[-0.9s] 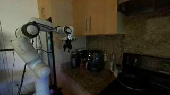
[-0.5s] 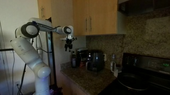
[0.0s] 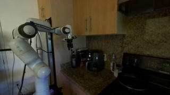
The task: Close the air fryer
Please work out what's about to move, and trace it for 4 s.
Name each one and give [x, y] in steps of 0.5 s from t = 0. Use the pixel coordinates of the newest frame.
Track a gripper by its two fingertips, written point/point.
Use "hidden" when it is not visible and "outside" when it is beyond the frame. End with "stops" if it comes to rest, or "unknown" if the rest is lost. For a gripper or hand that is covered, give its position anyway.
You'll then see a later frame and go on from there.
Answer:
gripper: [72, 51]/[70, 50] [74, 53]/[72, 52] [76, 59]/[74, 58] [77, 59]/[76, 58] [78, 58]/[78, 57] [79, 58]/[78, 56] [86, 61]/[84, 60] [86, 62]/[84, 61] [87, 65]/[85, 64]

